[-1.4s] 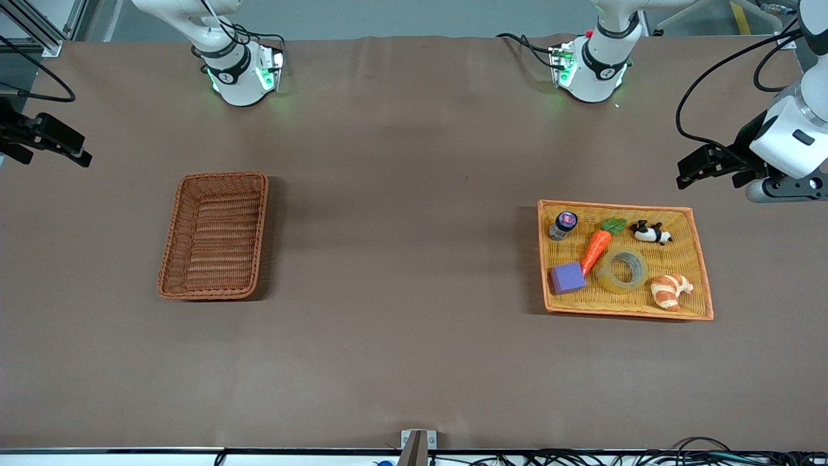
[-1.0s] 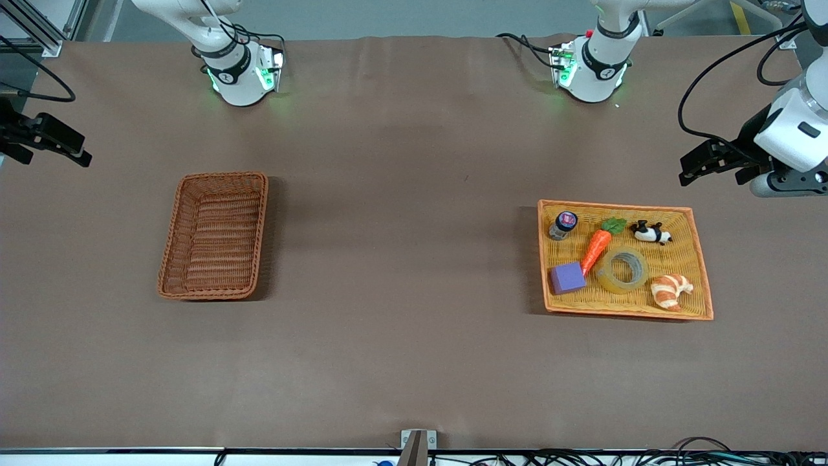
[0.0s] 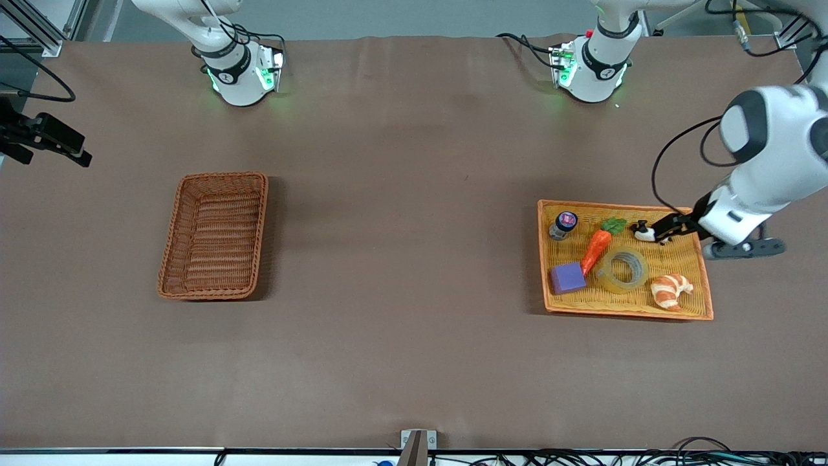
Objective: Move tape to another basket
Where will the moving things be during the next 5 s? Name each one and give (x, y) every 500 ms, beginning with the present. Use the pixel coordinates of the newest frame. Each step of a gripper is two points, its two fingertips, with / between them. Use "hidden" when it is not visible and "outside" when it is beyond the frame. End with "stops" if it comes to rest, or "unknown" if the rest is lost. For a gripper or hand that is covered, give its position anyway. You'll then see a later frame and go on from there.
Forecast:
yellowish tape roll: (622, 271) (622, 271) (622, 271) (626, 268) (640, 258) (556, 231) (473, 208) (413, 216) (377, 231) (386, 255) (389, 260)
robot's left gripper: (658, 238)/(698, 236) (632, 263)/(668, 261) (621, 267)/(655, 265) (626, 271)/(646, 269) (662, 258)/(671, 258) (612, 232)/(621, 233) (492, 206)/(500, 207) (410, 213)/(418, 213) (388, 222)/(396, 222) (377, 246)/(399, 247) (413, 224)/(452, 225)
robot's right gripper: (33, 159)/(87, 162) (33, 159)/(87, 162) (33, 159)/(87, 162) (33, 159)/(87, 162) (33, 159)/(87, 162) (33, 159)/(87, 162) (34, 158)/(88, 160) (34, 157)/(88, 160) (34, 157)/(88, 160) (35, 157)/(89, 160) (59, 167)/(112, 167)

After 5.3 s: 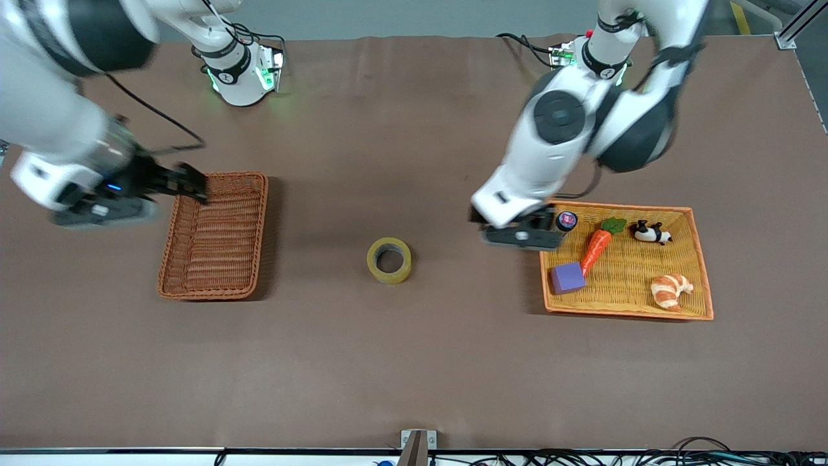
yellowish tape roll: (389, 260) (389, 260) (389, 260) (389, 260) (389, 260) (393, 259) (385, 262) (328, 258) (250, 249) (202, 238) (217, 228)
robot's left gripper: (481, 226)/(525, 231) (598, 211)/(648, 215) (658, 175)/(711, 174) (678, 171)/(732, 171) (678, 186)/(729, 185) (676, 189)/(727, 188) (674, 193)/(724, 191) (675, 195)/(726, 194) stops
robot's right gripper: (153, 206)/(203, 200) (279, 244)/(321, 241) (346, 253)/(382, 248) (358, 257)/(392, 250) (359, 262)/(392, 255) (371, 261)/(385, 258) (367, 265)/(375, 264) (307, 266)/(316, 266) (182, 257)/(192, 256) (178, 244)/(186, 242) (192, 233)/(200, 232)

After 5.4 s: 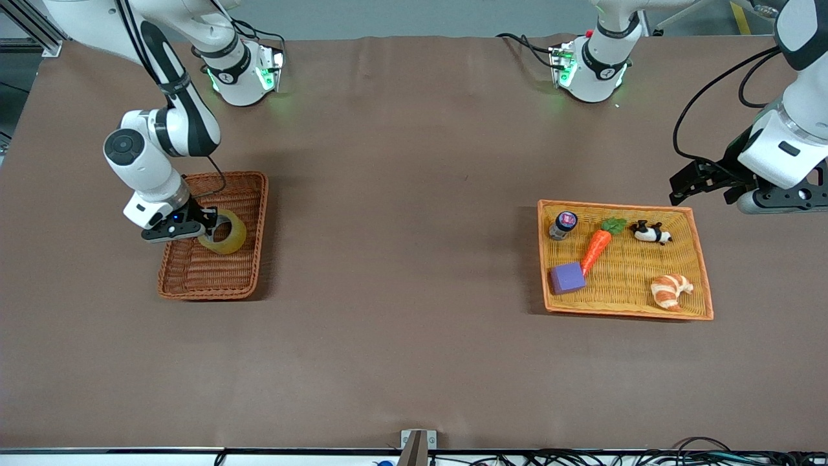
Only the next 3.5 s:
robot's right gripper: (195, 235)/(207, 233) (163, 241)/(200, 235) (92, 231)/(139, 229) (63, 181)/(113, 187) (43, 155)/(96, 161) (42, 156)/(97, 160) (38, 162)/(93, 166) (37, 164)/(92, 166)

